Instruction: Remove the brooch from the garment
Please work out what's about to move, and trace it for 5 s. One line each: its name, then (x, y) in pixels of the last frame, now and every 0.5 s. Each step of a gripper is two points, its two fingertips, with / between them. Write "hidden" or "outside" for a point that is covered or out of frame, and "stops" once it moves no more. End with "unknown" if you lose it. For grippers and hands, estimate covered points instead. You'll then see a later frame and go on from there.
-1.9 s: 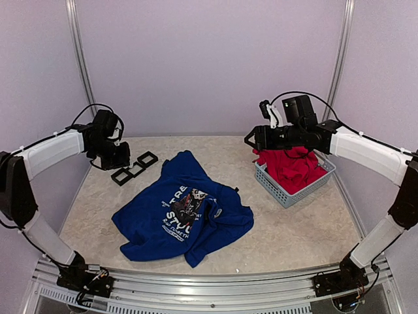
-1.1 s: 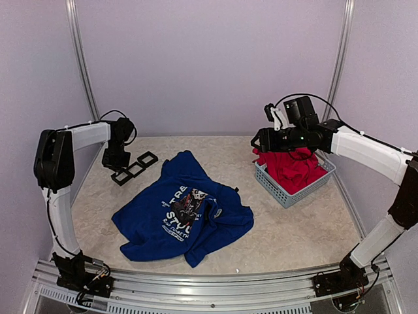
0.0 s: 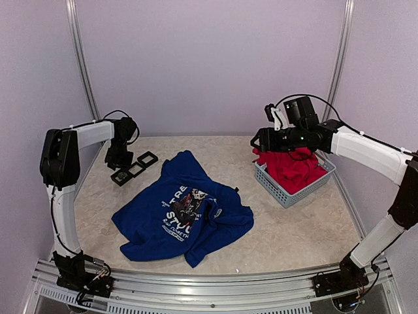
white-backed round brooch: (217, 213) (217, 213) (217, 213) (217, 213) (217, 213) (218, 204) (218, 190) (215, 190) (215, 191) (216, 184) (217, 174)
robot's left gripper: (116, 170)/(124, 171) (123, 154)/(142, 153) (168, 157)/(189, 154) (199, 189)/(220, 192) (203, 206)/(211, 209) (208, 199)/(208, 199) (208, 185)/(209, 186) (204, 187)/(205, 187) (204, 187)/(205, 187) (201, 186)/(207, 188) (184, 157)/(205, 156)
robot's right gripper: (252, 143)/(266, 143) (247, 151)/(262, 151) (234, 189)/(248, 185) (236, 200)/(250, 199) (234, 194)/(248, 196) (227, 189)/(238, 192) (220, 188)/(230, 192) (218, 184)/(228, 187) (215, 190)/(220, 191) (220, 186)/(221, 186) (224, 163)/(225, 163)

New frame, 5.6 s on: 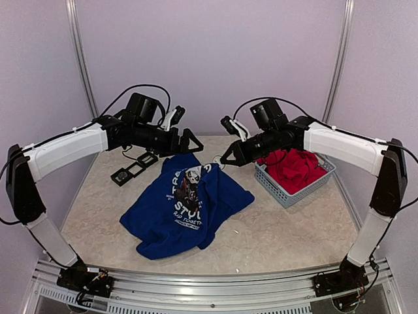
white-backed round brooch: (219, 162) (224, 181) (228, 192) (228, 192) (222, 193) (215, 190) (210, 173) (212, 168) (212, 168) (215, 169) (218, 174)
robot's left gripper: (184, 151)/(203, 148) (183, 178)/(202, 179) (205, 167)/(222, 176) (210, 181)/(229, 192) (208, 193)/(220, 202) (212, 196)/(214, 197) (205, 175)/(207, 175) (208, 171)/(210, 171) (209, 170)/(210, 169) (205, 171)/(209, 170) (187, 178)/(201, 177)
robot's right gripper: (222, 161)/(222, 161) (221, 195)/(223, 195) (241, 172)/(254, 173) (238, 179)/(250, 183) (237, 177)/(249, 182) (235, 180)/(245, 184) (222, 165)/(233, 165) (209, 170)/(219, 168) (213, 170)/(217, 169) (216, 169)/(217, 168) (222, 176)/(223, 176)

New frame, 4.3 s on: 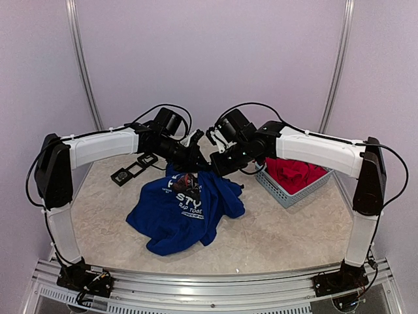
white-backed round brooch: (212, 167) (220, 173) (211, 175) (210, 174) (211, 174) (211, 173) (202, 153) (202, 148) (202, 147) (202, 149) (207, 161)
robot's left gripper: (208, 170)/(210, 169) (192, 176)/(204, 174) (188, 169)/(201, 168) (200, 172)/(206, 171) (206, 173)/(209, 173) (207, 173)/(207, 173) (198, 151)/(198, 151) (198, 149)/(198, 149) (198, 147)/(198, 147) (193, 152)/(200, 146) (193, 158)/(201, 155)
robot's right gripper: (215, 169)/(216, 168) (222, 177)/(223, 176) (216, 176)/(216, 176) (213, 175)/(214, 175) (214, 176)/(214, 176) (215, 173)/(218, 174) (217, 148)/(223, 151) (208, 150)/(212, 152) (204, 152)/(206, 153) (203, 151)/(203, 151) (213, 168)/(213, 168)

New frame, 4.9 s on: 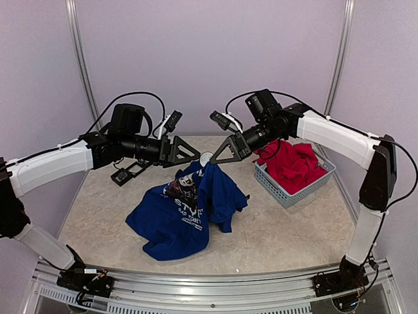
white-backed round brooch: (206, 159) (209, 167) (209, 167) (206, 162) (201, 149) (201, 146) (201, 146) (201, 146) (201, 146) (200, 147) (199, 151)
robot's left gripper: (191, 159)/(199, 156) (200, 166)/(206, 164) (205, 168)/(207, 167) (207, 168)/(207, 168) (198, 150)/(198, 150) (198, 147)/(198, 147) (198, 147)/(199, 147) (198, 147)/(199, 147) (198, 147)/(199, 147) (198, 148)/(198, 148) (197, 153)/(197, 153)
robot's right gripper: (212, 162)/(212, 162) (214, 171)/(214, 171) (213, 171)/(213, 171) (213, 168)/(214, 169) (217, 151)/(220, 154) (208, 150)/(209, 152) (203, 152)/(204, 153) (202, 152)/(203, 153) (201, 151)/(202, 152) (201, 152)/(201, 152) (200, 157)/(201, 158)

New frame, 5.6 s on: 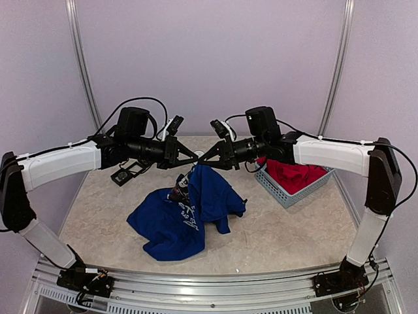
white-backed round brooch: (199, 157) (199, 156) (199, 153) (199, 149) (199, 146) (199, 145) (200, 146) (204, 153) (206, 157) stops
robot's left gripper: (198, 158)/(198, 158) (199, 158)/(199, 157) (197, 155)/(197, 155) (196, 150)/(196, 149) (197, 147)/(197, 147) (197, 146)/(197, 146) (194, 152)/(199, 146) (193, 155)/(195, 151) (198, 159)/(200, 156) (202, 159)/(202, 159) (200, 155)/(201, 155)
robot's right gripper: (201, 162)/(202, 163) (202, 161)/(203, 161) (201, 157)/(204, 160) (208, 140)/(211, 145) (205, 142)/(206, 146) (204, 143)/(204, 144) (204, 143)/(204, 143) (210, 148)/(210, 149) (211, 154)/(211, 154) (210, 155)/(210, 155) (210, 157)/(211, 161)

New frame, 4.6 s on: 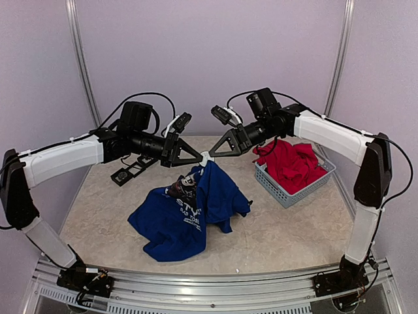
white-backed round brooch: (206, 158) (205, 156) (204, 152) (204, 151) (203, 153) (200, 156) (199, 161) (200, 160) (200, 164) stops
robot's left gripper: (202, 159)/(202, 159) (200, 153)/(200, 153) (200, 153)/(200, 152) (200, 152)/(200, 152) (199, 152)/(200, 151) (197, 155)/(197, 155) (197, 163)/(197, 163) (199, 159)/(199, 158) (196, 166)/(196, 166) stops
robot's right gripper: (210, 155)/(211, 155) (210, 158)/(210, 162) (206, 153)/(205, 156) (206, 153)/(205, 154) (205, 154)/(205, 154) (203, 157)/(204, 157) (202, 165)/(203, 166) (201, 161)/(203, 163) (204, 162)/(209, 167) (207, 155)/(210, 159) (204, 165)/(205, 166)

